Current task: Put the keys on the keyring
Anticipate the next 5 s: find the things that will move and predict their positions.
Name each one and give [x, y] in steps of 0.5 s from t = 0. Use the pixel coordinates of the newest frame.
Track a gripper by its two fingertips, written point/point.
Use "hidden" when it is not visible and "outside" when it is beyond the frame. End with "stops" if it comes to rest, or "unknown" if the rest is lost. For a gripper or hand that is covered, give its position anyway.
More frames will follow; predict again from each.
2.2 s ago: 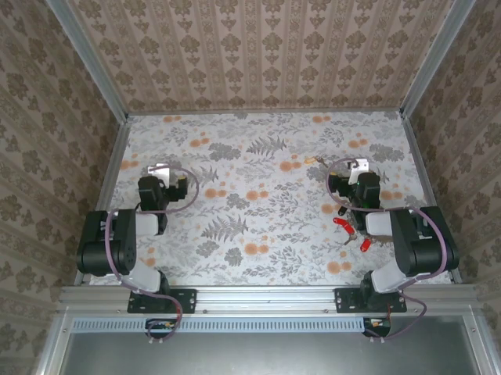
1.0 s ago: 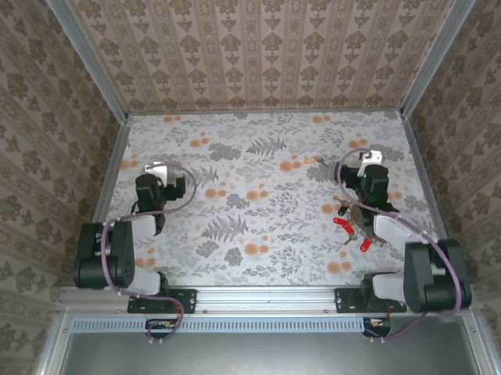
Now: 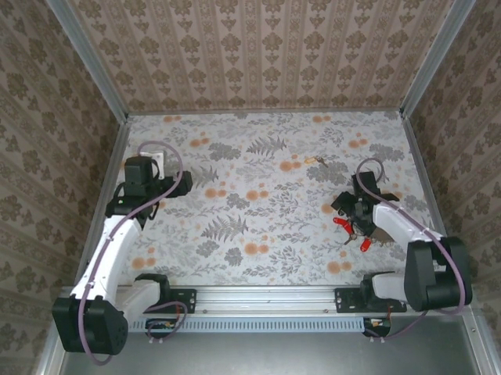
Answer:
metal keyring disc with tagged keys: [373, 222] [337, 208] [315, 200] [312, 198] [312, 198] [312, 199] [312, 199] [321, 195] stops
robot's left gripper: [157, 179]/[185, 177] [156, 179]/[185, 177] [158, 180]/[187, 179] [163, 180]/[192, 183] [166, 181]/[195, 183] [168, 181]/[196, 184] [169, 181]/[197, 184] [173, 181]/[201, 185] [173, 181]/[202, 186] [175, 182]/[203, 187] [176, 183]/[204, 189]
robot's right gripper: [339, 207]/[361, 225] [297, 199]/[321, 208] [273, 198]/[298, 203] [302, 209]/[308, 210] [304, 215]/[316, 215] [296, 215]/[324, 212] [299, 213]/[326, 208] [329, 208]/[356, 211] [302, 208]/[311, 209] [320, 215]/[321, 215] [345, 213]/[349, 214]

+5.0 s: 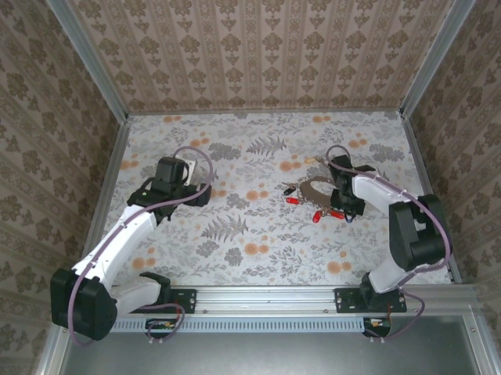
robot's left gripper: [176, 183]/[204, 190] [177, 184]/[206, 191] [183, 185]/[211, 195] [185, 185]/[212, 196] [185, 185]/[212, 196] [190, 184]/[217, 196] [194, 184]/[219, 198] stops
robot's right gripper: [343, 212]/[348, 213] [309, 219]/[313, 218] [322, 218]/[323, 218] [344, 220]/[344, 220] [317, 198]/[327, 200] [309, 200]/[317, 200] [313, 205]/[321, 205] [317, 206]/[322, 206] [310, 207]/[314, 207] [307, 208]/[318, 210] [307, 217]/[320, 218]

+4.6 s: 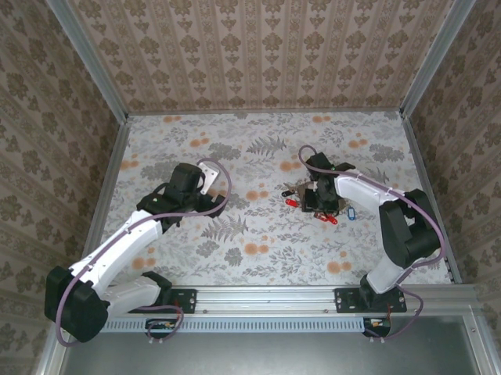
robot's right gripper: [307, 210]/[319, 211] [306, 218]/[319, 218] [286, 223]/[298, 223] [295, 213]/[310, 215] [291, 220]/[307, 221] [278, 212]/[293, 214] [293, 213]/[310, 214] [285, 219]/[302, 220] [282, 198]/[296, 200] [309, 205]/[318, 208] [310, 206]/[317, 208]

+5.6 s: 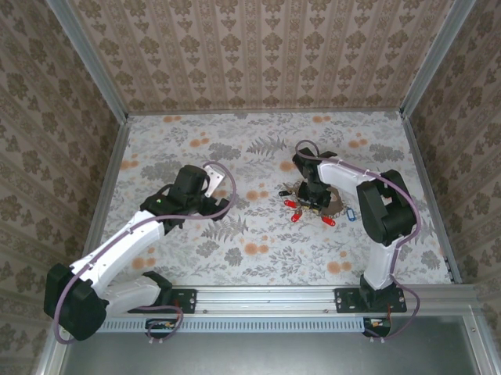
metal keyring disc with tagged keys: [319, 198] [319, 198] [312, 201] [304, 204] stops
robot's left gripper: [200, 186]/[225, 202] [203, 187]/[227, 203] [269, 202]/[277, 223] [287, 211]/[291, 219] [285, 207]/[287, 212] [285, 203]/[288, 209] [286, 203]/[289, 209] [286, 203]/[290, 210] [288, 207]/[292, 216] [290, 210]/[292, 216] [295, 213]/[298, 221]
robot's right gripper: [310, 208]/[314, 209] [313, 207]/[314, 208] [306, 208]/[307, 208] [297, 205]/[297, 206] [295, 205]/[296, 205] [293, 206]/[293, 207] [293, 206]/[293, 207] [294, 207]/[294, 207] [296, 203]/[296, 204] stops

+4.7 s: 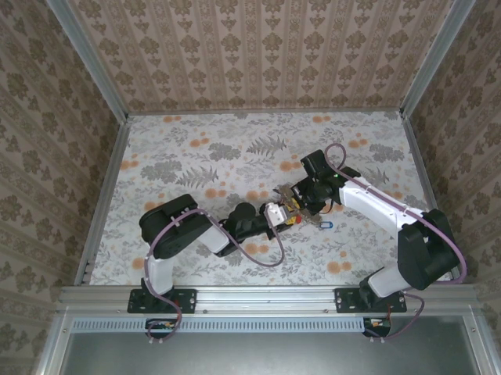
metal keyring disc with tagged keys: [301, 204] [301, 204] [300, 205] [299, 206] [300, 208] [298, 210] [282, 216] [282, 230] stops
robot's left gripper: [292, 211]/[295, 218] [293, 216]/[295, 222] [287, 205]/[290, 212] [288, 203]/[292, 210] [288, 205]/[290, 208] [289, 213]/[289, 213] [279, 207]/[279, 208] [281, 220]/[281, 220] stops
robot's right gripper: [295, 202]/[295, 203] [295, 203]/[295, 203] [295, 203]/[295, 203] [293, 205]/[294, 206] [291, 205]/[292, 206] [296, 196]/[303, 206] [296, 208]/[301, 201] [288, 226]/[289, 214] [286, 226]/[287, 216] [285, 224]/[286, 216] [285, 220]/[285, 219]

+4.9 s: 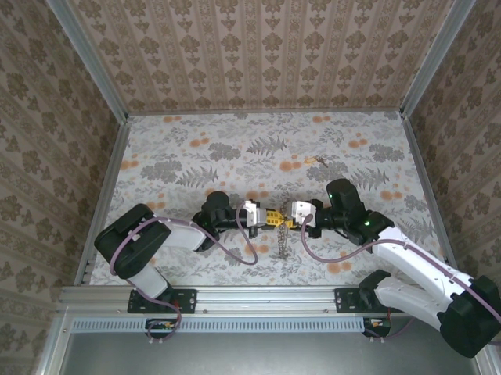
metal keyring disc with tagged keys: [283, 228] [289, 226] [306, 200] [324, 181] [321, 179] [294, 197] [283, 206] [275, 209] [270, 213] [267, 219] [262, 216]
robot's left gripper: [284, 220]/[284, 220] [280, 203]/[282, 220] [262, 169]/[271, 191] [270, 144]/[284, 155] [280, 154]/[289, 166] [274, 162]/[277, 178] [278, 186]/[279, 198] [277, 193]/[277, 195] [276, 197]/[276, 197] [264, 200]/[264, 200] [249, 203]/[249, 204]
robot's right gripper: [285, 222]/[285, 217] [292, 213]/[292, 212] [311, 191]/[311, 191] [350, 166]/[351, 166] [337, 163]/[338, 163] [296, 184]/[296, 183] [283, 194]/[283, 193] [281, 194]/[282, 194] [280, 197]/[282, 189] [286, 151]/[300, 142] [316, 143]/[326, 146]

